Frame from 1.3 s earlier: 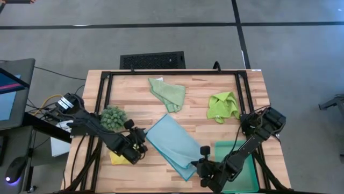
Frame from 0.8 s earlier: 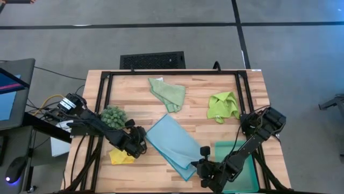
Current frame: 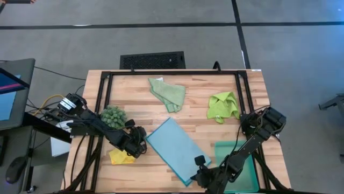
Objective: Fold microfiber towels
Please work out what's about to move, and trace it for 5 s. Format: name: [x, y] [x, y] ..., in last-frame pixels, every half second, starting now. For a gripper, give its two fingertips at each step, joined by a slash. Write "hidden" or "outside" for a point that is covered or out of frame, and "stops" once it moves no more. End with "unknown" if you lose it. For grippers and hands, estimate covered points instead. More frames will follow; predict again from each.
blue microfiber towel: [178, 151] [178, 151] [178, 151] [178, 151] [178, 151] [178, 151] [177, 150] [173, 149] [170, 147] stops
robot's left gripper: [144, 131]/[145, 133] [144, 131]/[145, 133] [145, 132]/[146, 134] [151, 133]/[152, 135] [147, 128]/[148, 131] [161, 138]/[161, 140] [159, 144]/[159, 144] [162, 145]/[162, 145] [158, 139]/[158, 139] [149, 130]/[150, 132] [156, 137]/[157, 143]
robot's right gripper: [191, 178]/[191, 178] [192, 180]/[192, 179] [193, 185]/[191, 181] [189, 186]/[187, 181] [189, 189]/[189, 189] [187, 173]/[187, 173] [189, 171]/[189, 171] [186, 169]/[186, 168] [196, 164]/[196, 163] [198, 165]/[198, 165] [193, 170]/[193, 169]

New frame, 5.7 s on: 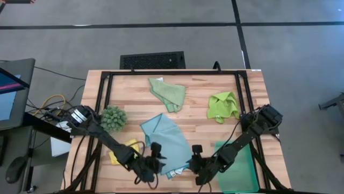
robot's left gripper: [166, 159]/[165, 164] [158, 173]/[156, 178] [165, 168]/[164, 171] [178, 159]/[178, 160] [180, 164]/[180, 164] [181, 162]/[181, 162] [181, 162]/[181, 162] [181, 163]/[181, 163] [183, 161]/[183, 161] [184, 161]/[184, 162] [179, 154]/[179, 161]
robot's right gripper: [187, 168]/[186, 162] [186, 167]/[186, 162] [186, 167]/[186, 163] [188, 167]/[187, 162] [196, 161]/[196, 158] [192, 168]/[191, 165] [198, 157]/[200, 151] [200, 158]/[201, 153] [192, 166]/[192, 162] [185, 163]/[185, 159] [186, 158]/[186, 158]

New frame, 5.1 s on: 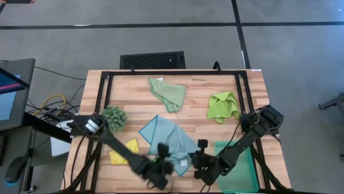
blue microfiber towel: [170, 144] [171, 144] [172, 144] [174, 146] [177, 149] [179, 152] [180, 154] [178, 155] [176, 156] stops
robot's left gripper: [173, 154]/[173, 160] [152, 153]/[152, 158] [150, 150]/[150, 151] [146, 150]/[146, 150] [162, 164]/[161, 169] [169, 166]/[167, 171] [169, 163]/[169, 163] [166, 162]/[166, 162] [167, 162]/[166, 166] [163, 163]/[162, 166] [156, 150]/[156, 150]
robot's right gripper: [188, 155]/[188, 154] [198, 150]/[198, 150] [199, 151]/[199, 150] [204, 155]/[204, 154] [203, 146]/[203, 145] [203, 147]/[203, 146] [203, 147]/[203, 146] [203, 149]/[203, 148] stops

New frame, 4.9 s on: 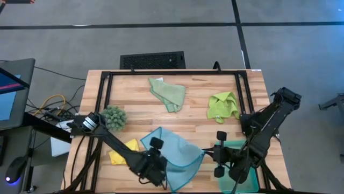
blue microfiber towel: [175, 157] [176, 167] [180, 153] [175, 133] [175, 134] [175, 134] [175, 134] [175, 134] [174, 131] [175, 123] [173, 116]
robot's left gripper: [159, 152]/[159, 153] [149, 160]/[149, 160] [149, 128]/[149, 128] [143, 105]/[143, 105] [142, 110]/[142, 110] [143, 112]/[143, 112] [143, 112]/[143, 112] [143, 111]/[143, 111] [142, 107]/[142, 107] [147, 95]/[147, 95] [144, 86]/[144, 86]
robot's right gripper: [203, 150]/[203, 150] [207, 156]/[207, 155] [201, 131]/[201, 130] [201, 107]/[202, 106] [198, 110]/[199, 107] [199, 114]/[197, 108] [198, 117]/[194, 113] [196, 107]/[195, 106] [197, 106]/[197, 106] [202, 92]/[202, 92] [202, 89]/[202, 89]

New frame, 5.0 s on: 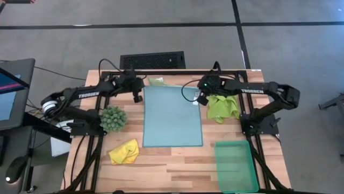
blue microfiber towel: [173, 116] [173, 122] [172, 126] [171, 129] [171, 131] stops
robot's left gripper: [144, 86]/[144, 86] [146, 106]/[146, 106] [144, 128]/[144, 128] [143, 134]/[143, 134] [144, 139]/[144, 139] [146, 143]/[146, 143] [143, 145]/[143, 145] [143, 147]/[143, 147] [142, 149]/[142, 149] [143, 150]/[143, 150] [143, 116]/[143, 116]
robot's right gripper: [202, 89]/[202, 89] [202, 108]/[202, 108] [202, 125]/[202, 124] [202, 135]/[202, 135] [202, 133]/[202, 133] [202, 133]/[202, 133] [201, 134]/[201, 134] [201, 133]/[201, 133] [202, 137]/[202, 137] [201, 138]/[201, 138] [201, 107]/[201, 107]

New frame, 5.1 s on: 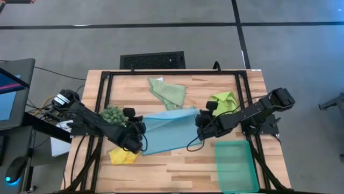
blue microfiber towel: [170, 131] [167, 125] [165, 118] [164, 122] [164, 124] [165, 127] [165, 129] stops
robot's left gripper: [142, 116]/[142, 116] [138, 107]/[138, 107] [132, 87]/[132, 87] [135, 119]/[135, 119] [135, 130]/[135, 130] [139, 139]/[139, 139] [138, 144]/[138, 144] [139, 145]/[139, 145] [140, 146]/[140, 146] stops
robot's right gripper: [200, 110]/[200, 110] [195, 109]/[195, 109] [195, 91]/[195, 91] [192, 117]/[192, 117] [193, 124]/[193, 124] [194, 129]/[194, 129] [196, 132]/[196, 131] [197, 133]/[197, 133] [198, 134]/[198, 134] stops

